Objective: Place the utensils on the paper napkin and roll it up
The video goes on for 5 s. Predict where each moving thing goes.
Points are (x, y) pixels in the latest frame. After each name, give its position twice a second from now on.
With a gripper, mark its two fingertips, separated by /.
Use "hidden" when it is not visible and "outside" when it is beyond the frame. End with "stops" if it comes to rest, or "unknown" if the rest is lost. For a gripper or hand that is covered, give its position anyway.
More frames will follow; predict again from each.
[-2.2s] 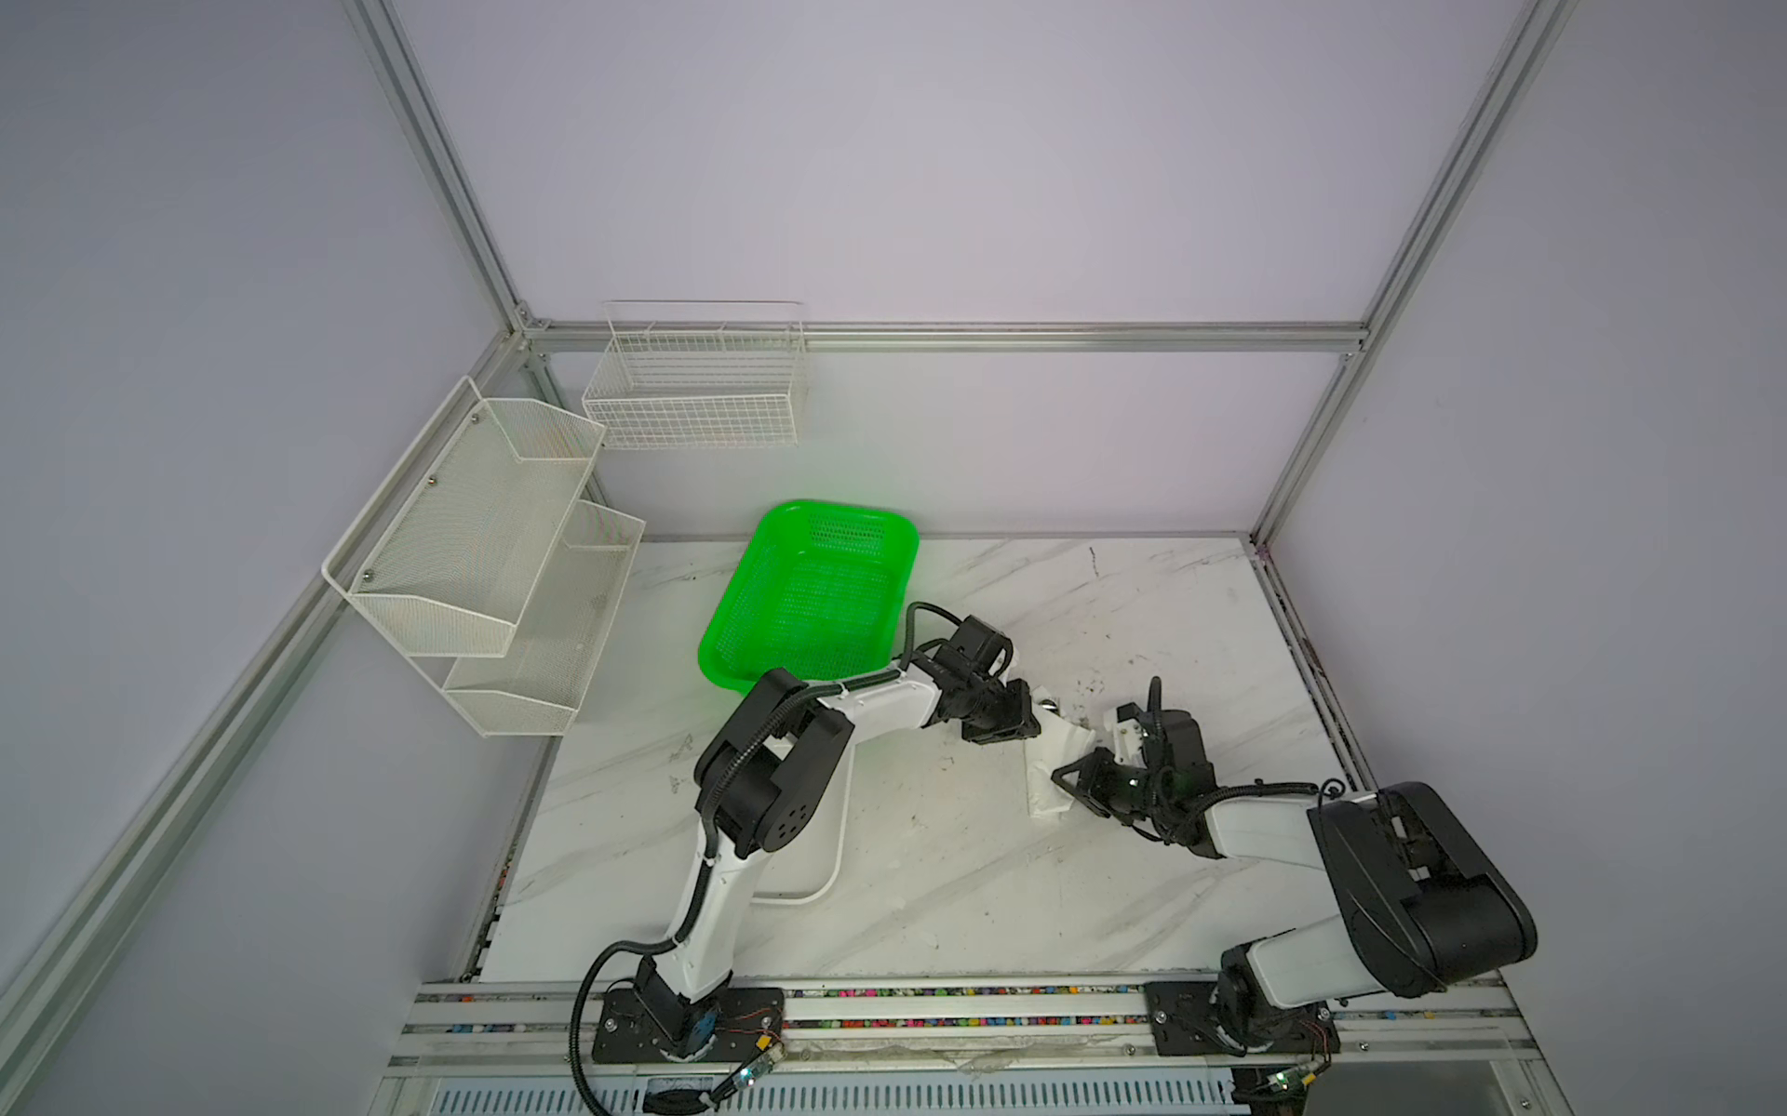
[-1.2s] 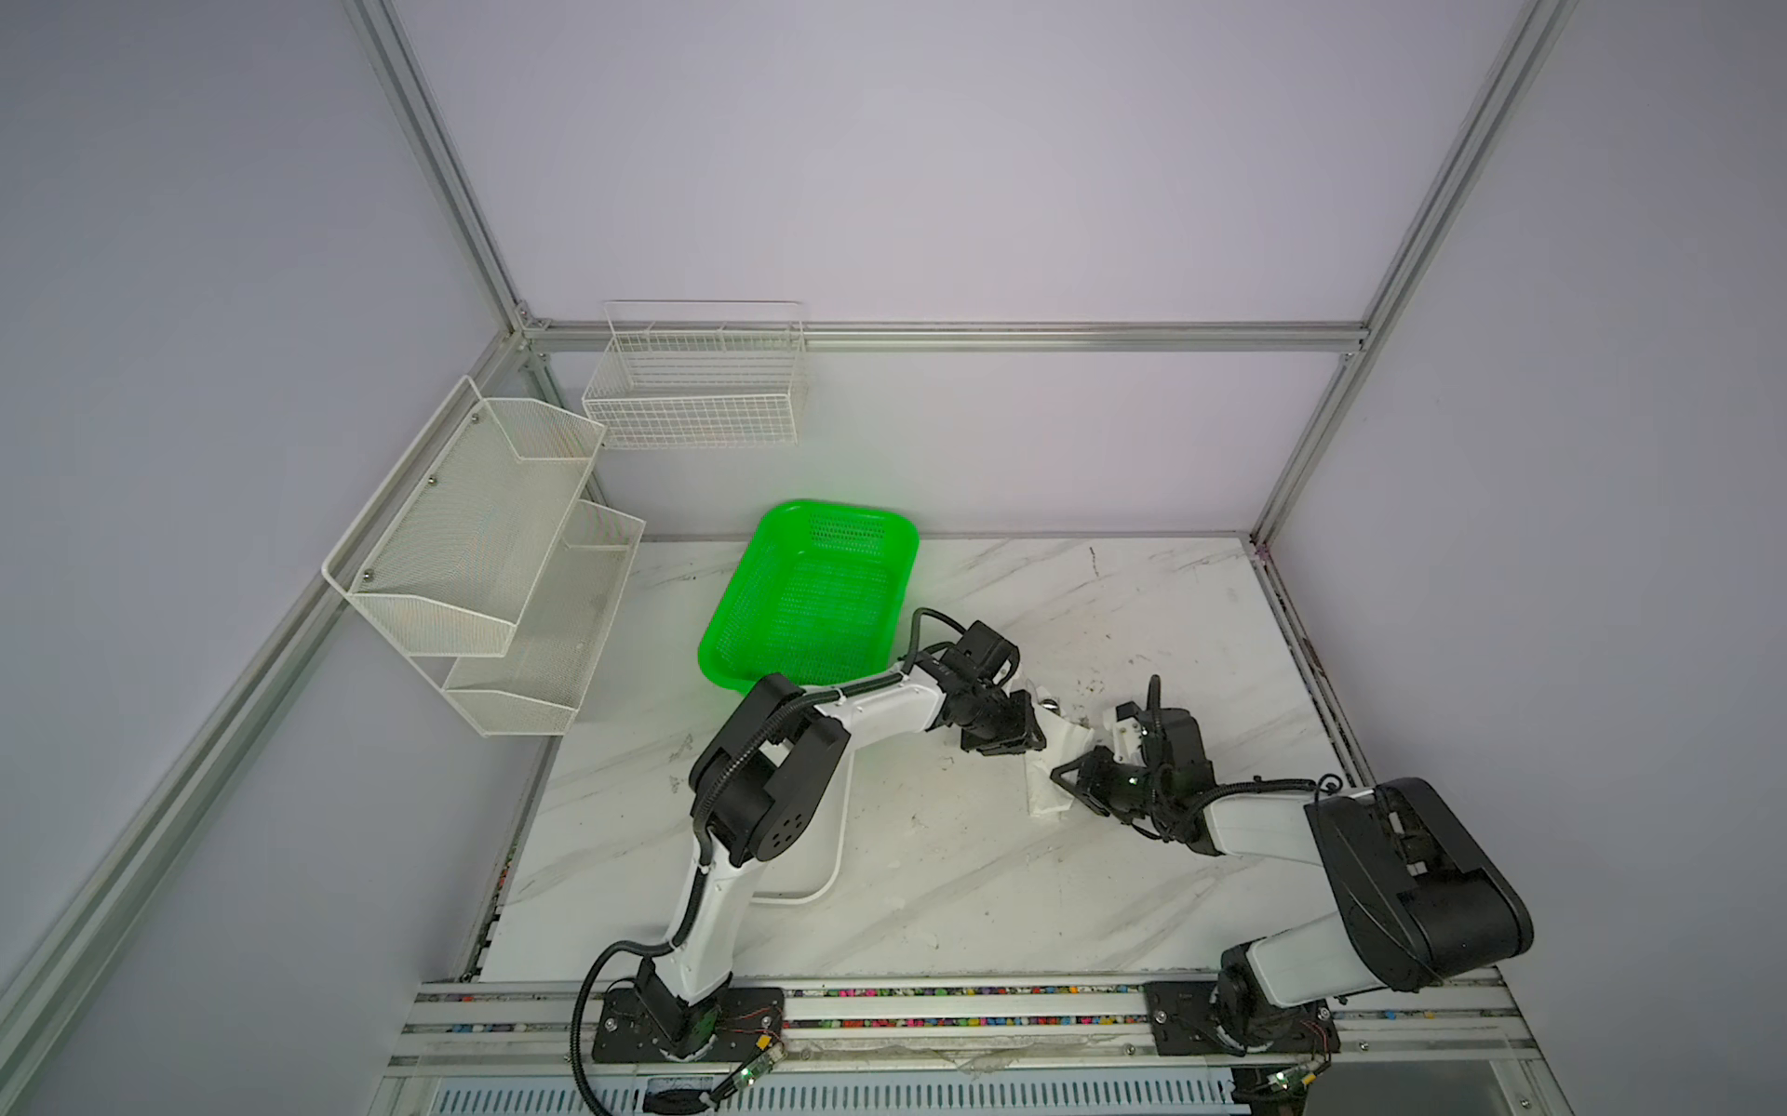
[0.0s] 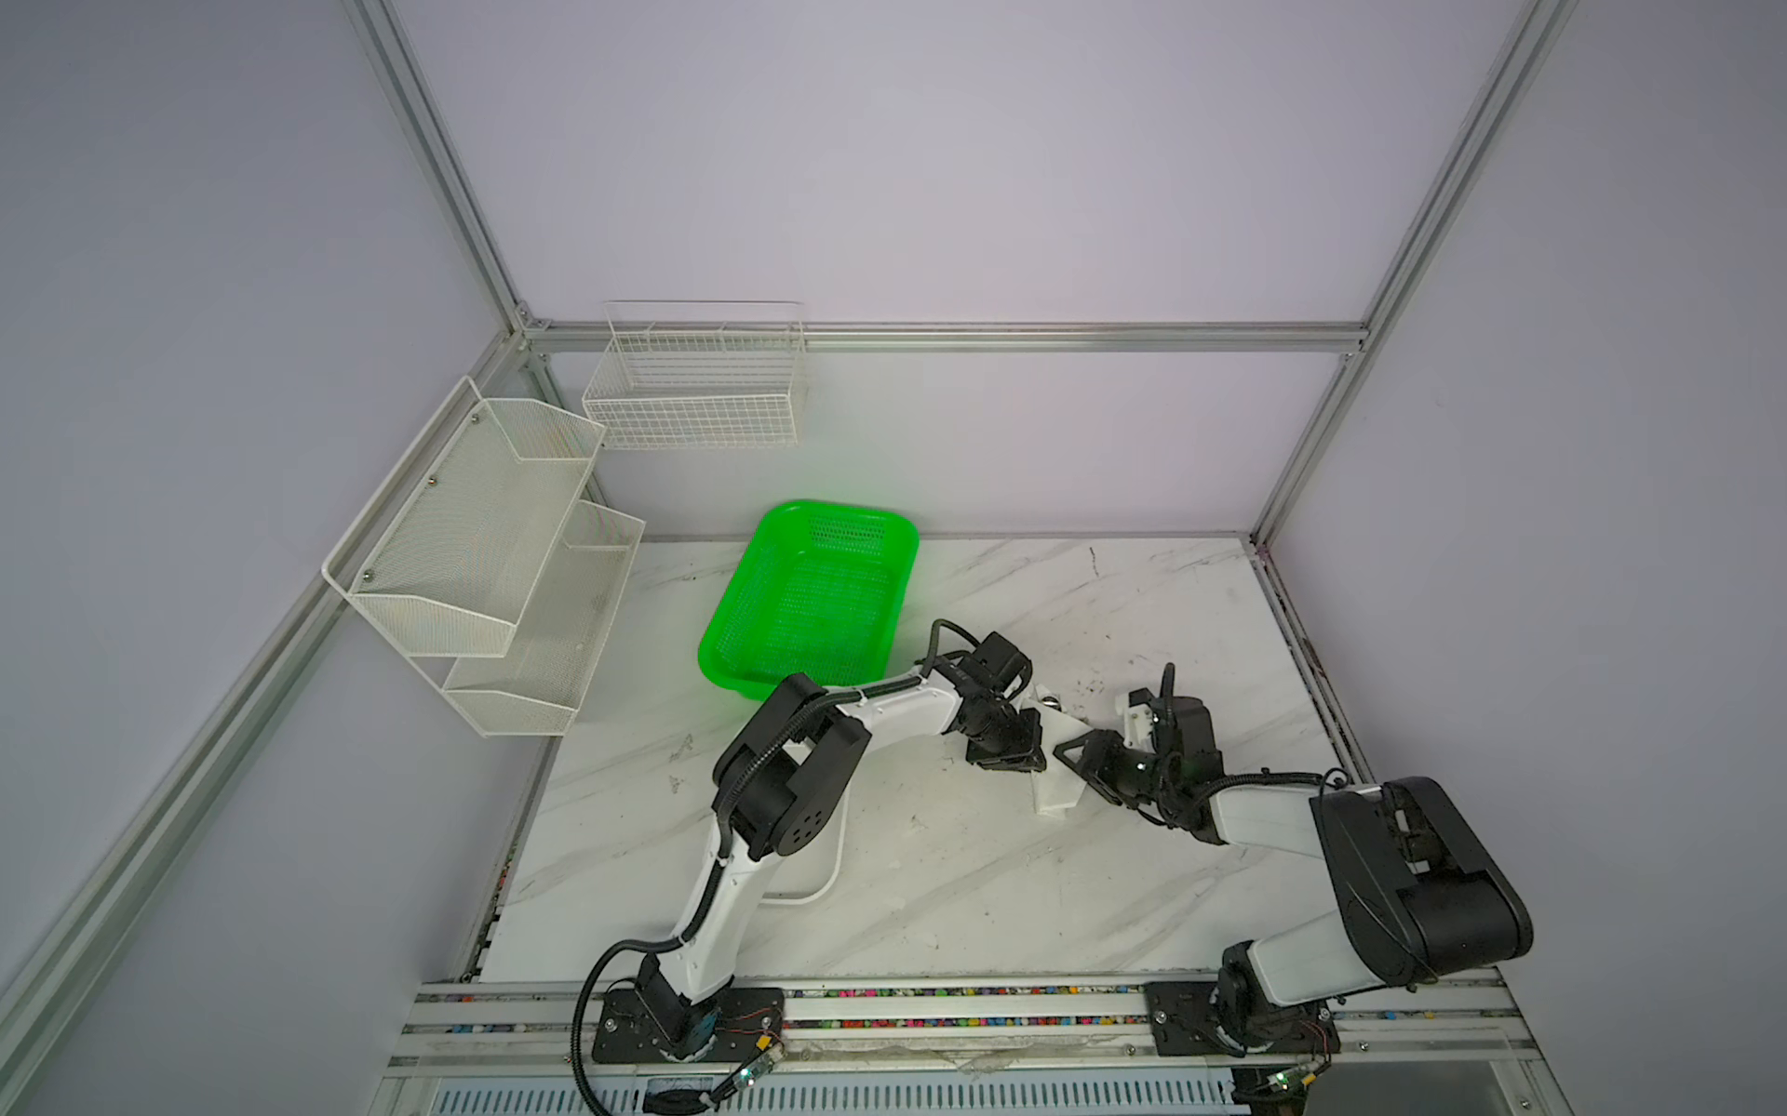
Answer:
white paper napkin with utensils: (1061, 756) (1063, 756) (1065, 754) (1068, 749) (1072, 732) (1077, 707) (1079, 688) (1082, 679) (1085, 672) stops
robot's left gripper: (1034, 769)/(1045, 768) (1039, 768)/(1049, 767) (1040, 767)/(1050, 766) (1013, 740)/(1030, 738) (971, 716)/(1000, 709) (993, 706)/(1028, 689) (1024, 676)/(1049, 655) (1045, 683)/(1062, 660) (1073, 663)/(1078, 646) (1079, 654)/(1080, 646) (1079, 648)/(1079, 645)
robot's right gripper: (1058, 751)/(1075, 766) (1055, 744)/(1070, 756) (1054, 747)/(1059, 751) (1059, 749)/(1063, 752) (1065, 727)/(1067, 729) (1064, 704)/(1065, 705) (1069, 681)/(1070, 682) (1071, 672)/(1071, 673) (1074, 664)/(1074, 665) stops

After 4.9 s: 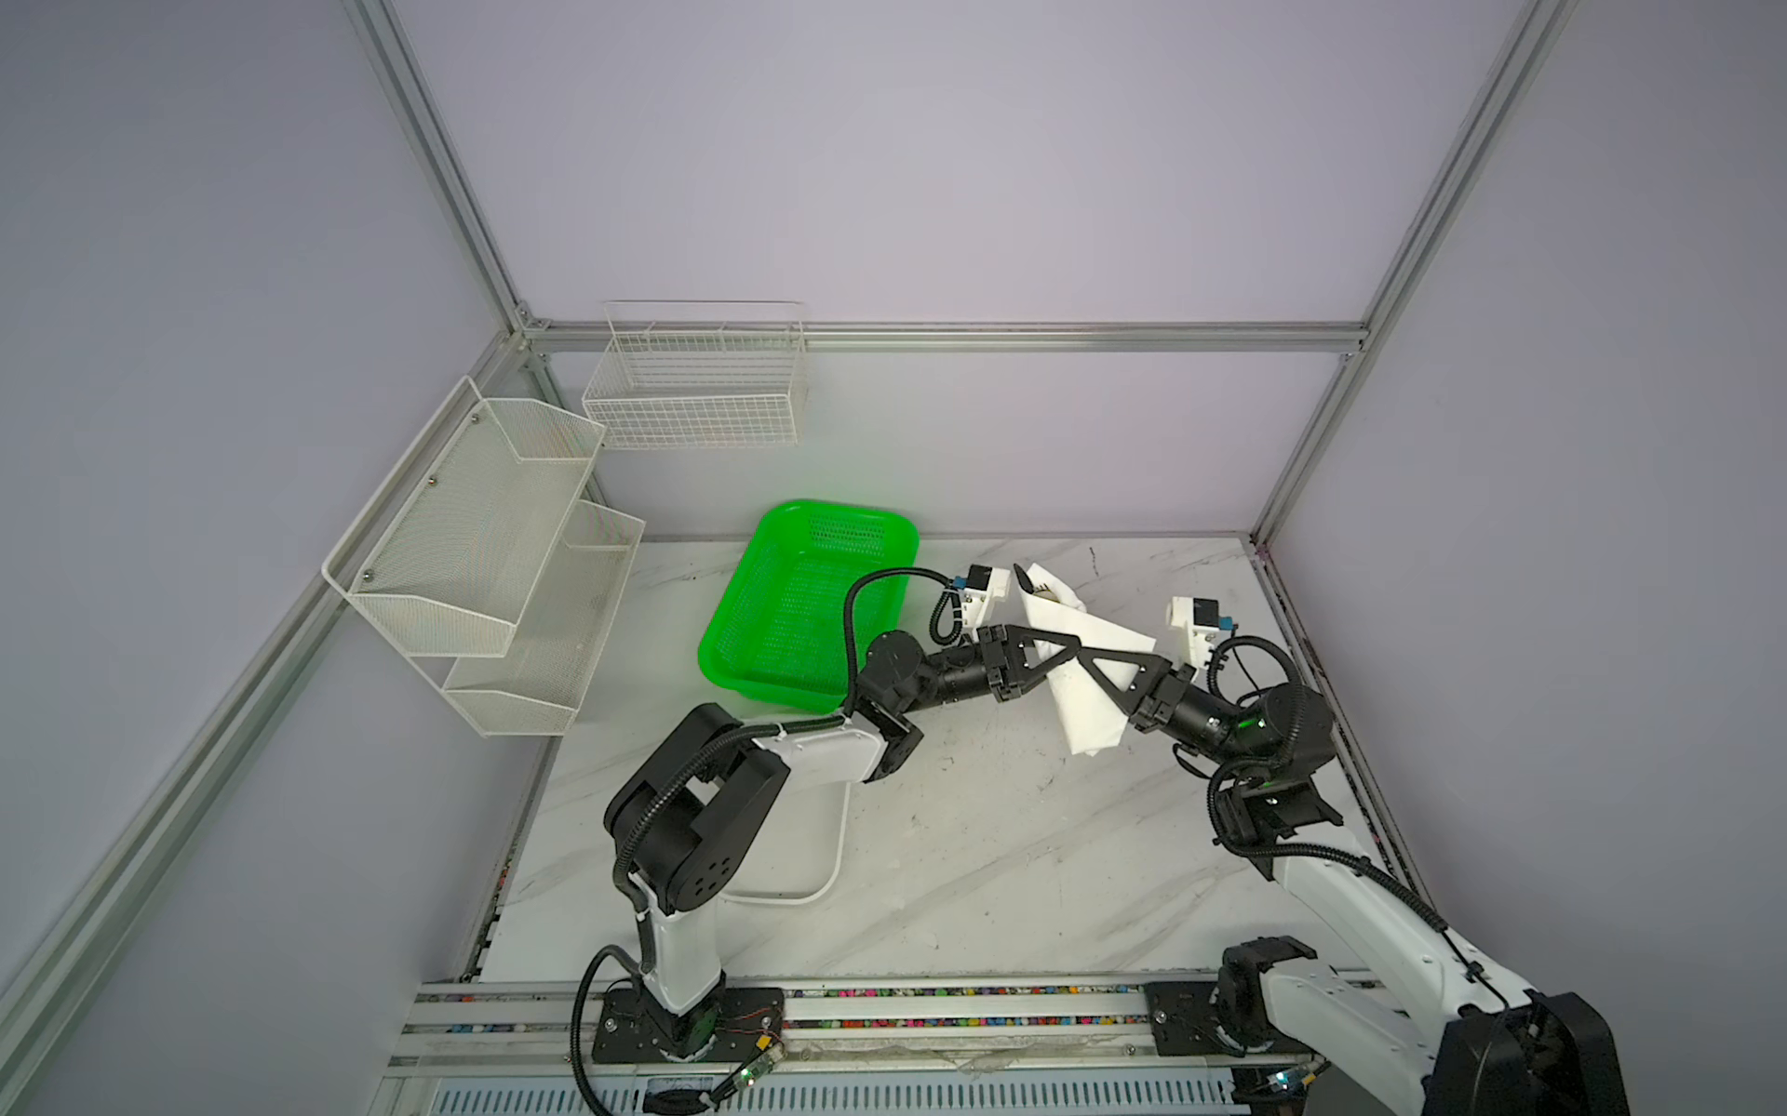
robot's right gripper: (1080, 655)/(1079, 656) (1082, 656)/(1081, 659) (1078, 661)/(1082, 667) (1070, 671)/(1072, 675) (1070, 668)/(1070, 669) (1073, 667)/(1074, 668) (1072, 668)/(1073, 669) (1076, 667)/(1078, 669) (1134, 635)/(1148, 645) (1143, 620)/(1152, 621) (1111, 628)/(1118, 631)

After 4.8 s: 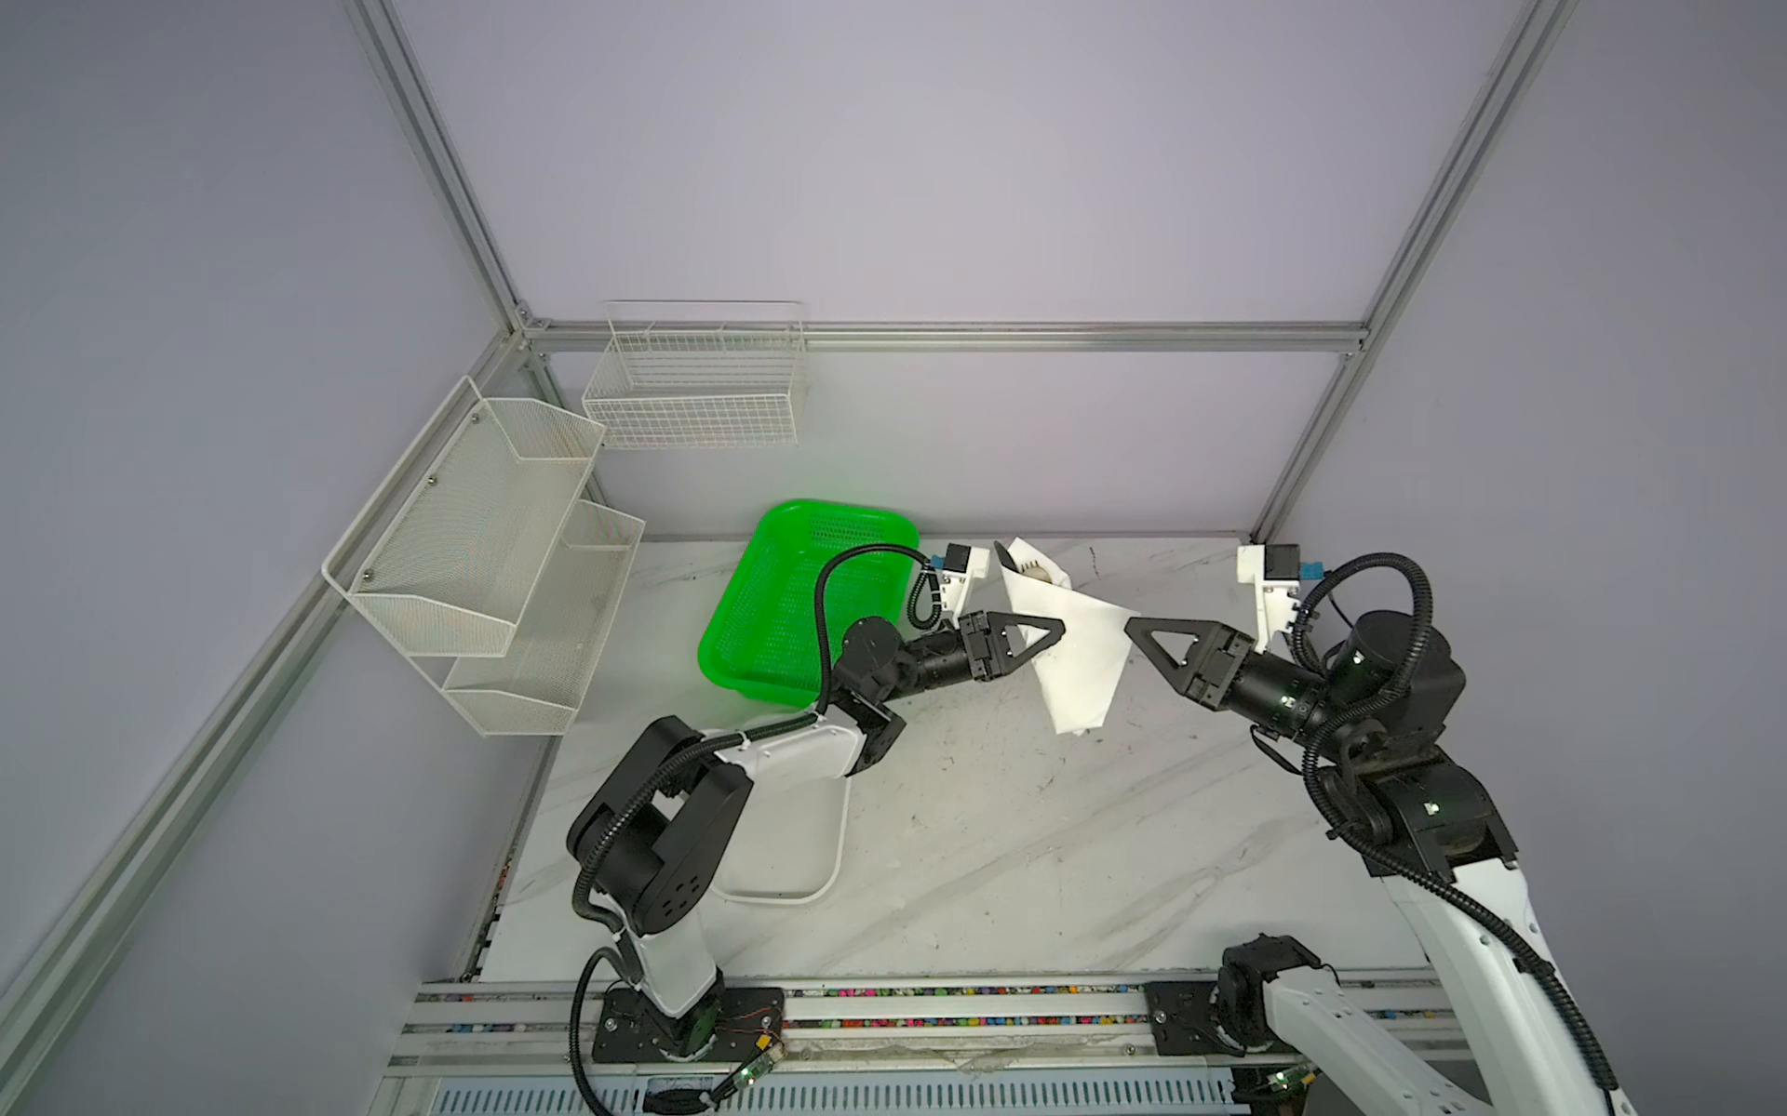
robot's right gripper: (1126, 625)/(1134, 627) (1071, 639)/(1083, 642) (1070, 636)/(1086, 641) (1061, 638)/(1080, 643) (1043, 664)/(1058, 666) (1031, 678)/(1039, 677) stops

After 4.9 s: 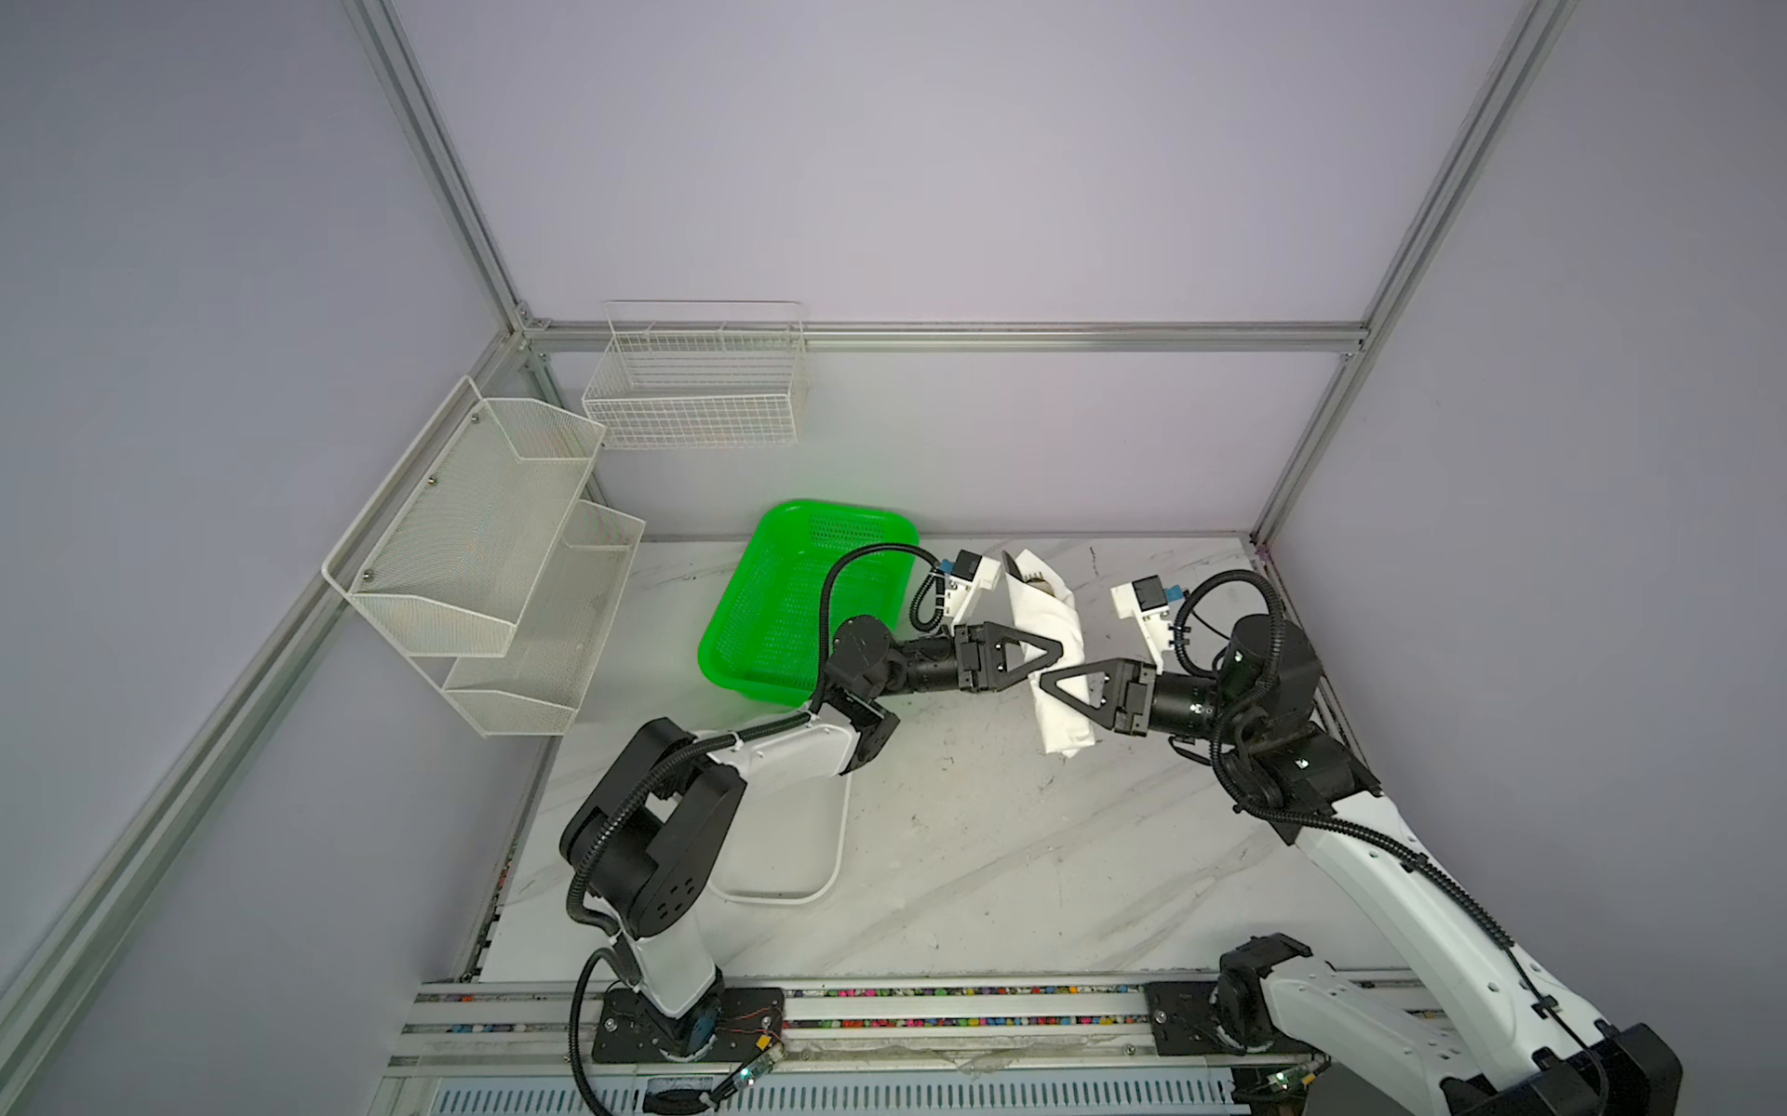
white paper napkin with utensils: (1053, 650) (1053, 653) (1041, 644) (1028, 631) stops
robot's left gripper: (1062, 656)/(1061, 652) (1062, 653)/(1061, 652) (1053, 644)/(1053, 644) (1040, 631)/(1040, 631) stops
robot's right gripper: (1041, 682)/(1042, 682) (1042, 683)/(1044, 682) (1058, 691)/(1066, 692) (1065, 705)/(1074, 707) (1077, 707)/(1087, 710) (1068, 690)/(1075, 692) (1073, 702)/(1078, 704) (1071, 691)/(1075, 692) (1065, 713)/(1069, 714) (1079, 697)/(1083, 697) (1059, 712)/(1062, 712)

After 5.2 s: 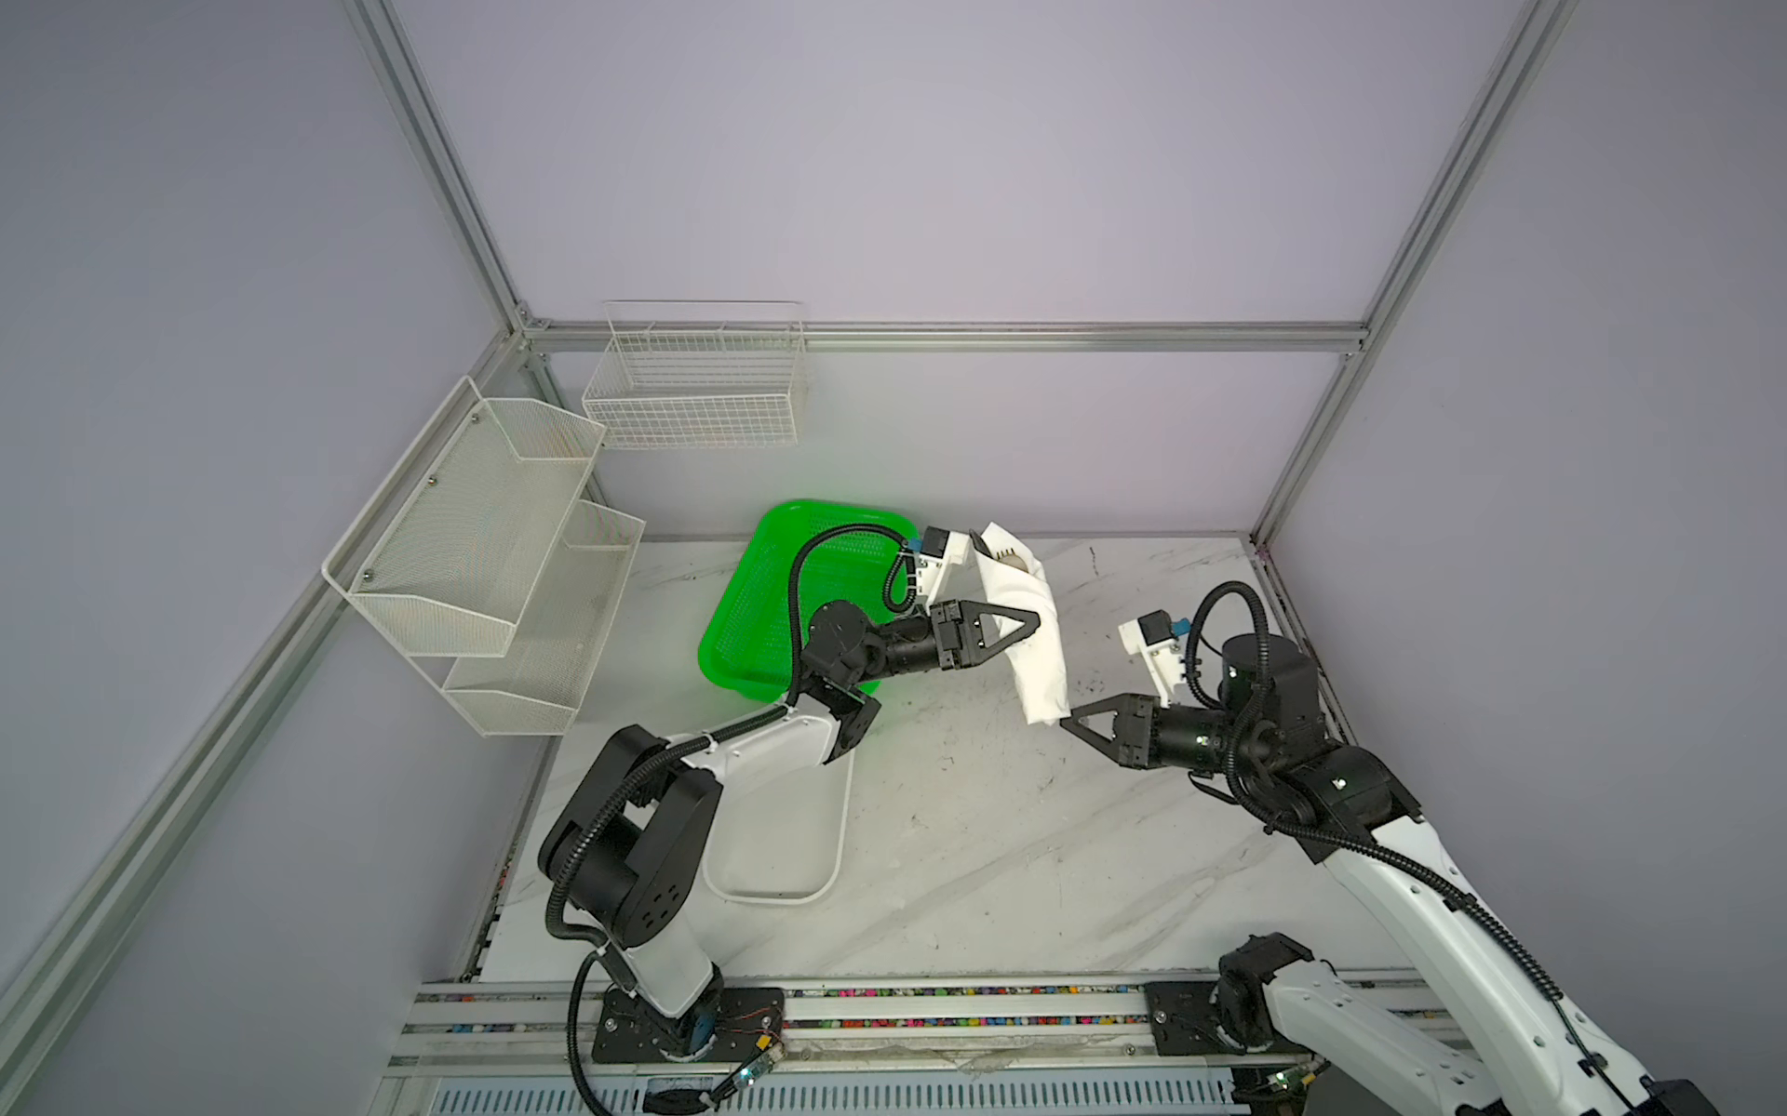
robot's left gripper: (1037, 621)/(1037, 621) (1036, 627)/(1036, 627) (1035, 639)/(1035, 639) (1038, 648)/(1038, 648) stops
robot's right gripper: (1060, 720)/(1064, 720) (1093, 656)/(1100, 657) (1045, 618)/(1056, 622) (1045, 602)/(1055, 607) (1065, 614)/(1081, 620) (1038, 681)/(1050, 682) (1027, 686)/(1035, 685) (1023, 685)/(1027, 684) stops

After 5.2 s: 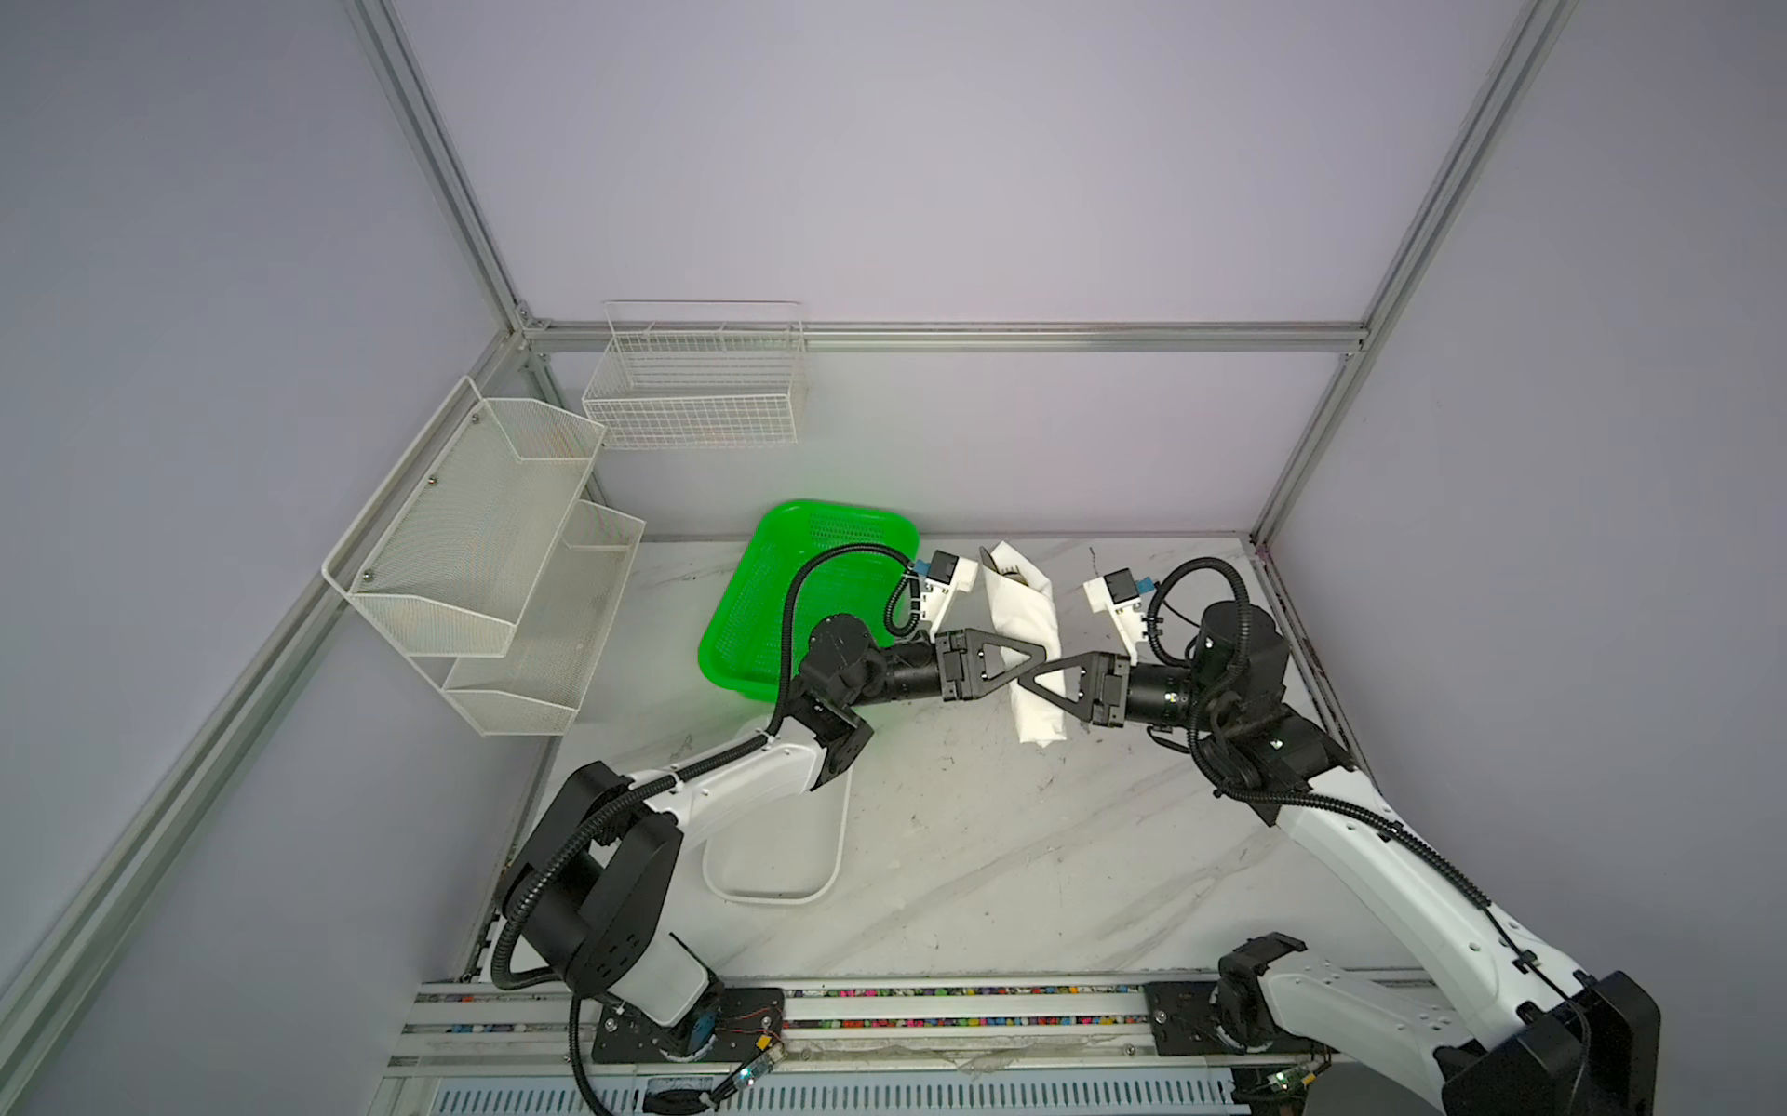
white paper napkin with utensils: (1025, 642) (1025, 642) (992, 640) (949, 635) (863, 617) (818, 611) (825, 617) (869, 622) (894, 628) (903, 636) (905, 642)
green plastic basket: (813, 603) (813, 603) (813, 603) (813, 603) (813, 603) (815, 605) (838, 617) (852, 619) stops
robot's left gripper: (1041, 655)/(1044, 655) (1041, 652)/(1042, 652) (1029, 647)/(1030, 647) (962, 641)/(962, 641) (876, 624)/(877, 623) (830, 614)/(831, 613) (831, 620)/(831, 619) (883, 624)/(884, 624) (910, 634)/(912, 632) stops
robot's right gripper: (1019, 679)/(1020, 679) (1019, 681)/(1020, 680) (1021, 684)/(1024, 682) (1022, 662)/(1036, 663) (941, 668)/(965, 677) (861, 653)/(889, 666) (897, 657)/(924, 668) (934, 643)/(965, 653) stops

